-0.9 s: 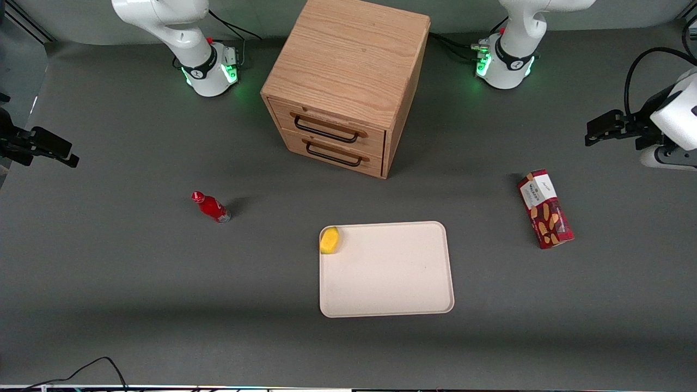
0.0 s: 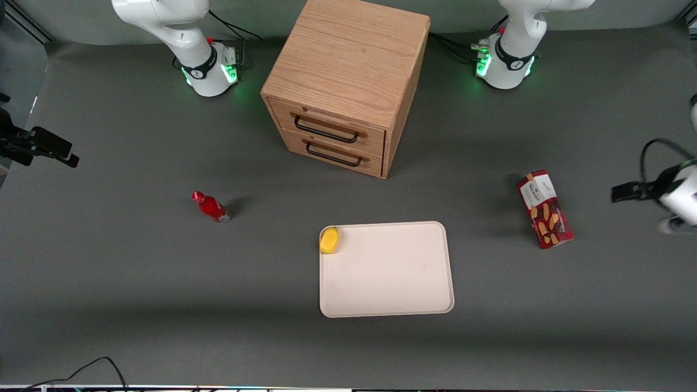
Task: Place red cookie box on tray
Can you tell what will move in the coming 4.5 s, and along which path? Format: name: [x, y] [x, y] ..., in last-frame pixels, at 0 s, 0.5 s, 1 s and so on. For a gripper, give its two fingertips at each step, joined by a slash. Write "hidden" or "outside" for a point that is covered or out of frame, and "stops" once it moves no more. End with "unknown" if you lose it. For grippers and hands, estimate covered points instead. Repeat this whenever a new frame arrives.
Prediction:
red cookie box: [546, 209] [546, 209] [546, 209] [551, 209] [569, 206] [495, 200] [446, 240] [437, 256] [437, 261] [437, 264]
gripper: [613, 198]/[655, 198] [553, 212]/[586, 210] [536, 209]/[565, 208] [545, 209]/[552, 209] [570, 205]/[577, 204] [480, 198]/[486, 198] [439, 243]/[445, 243] [430, 258]/[436, 258] [433, 266]/[452, 265] [492, 225]/[533, 223]

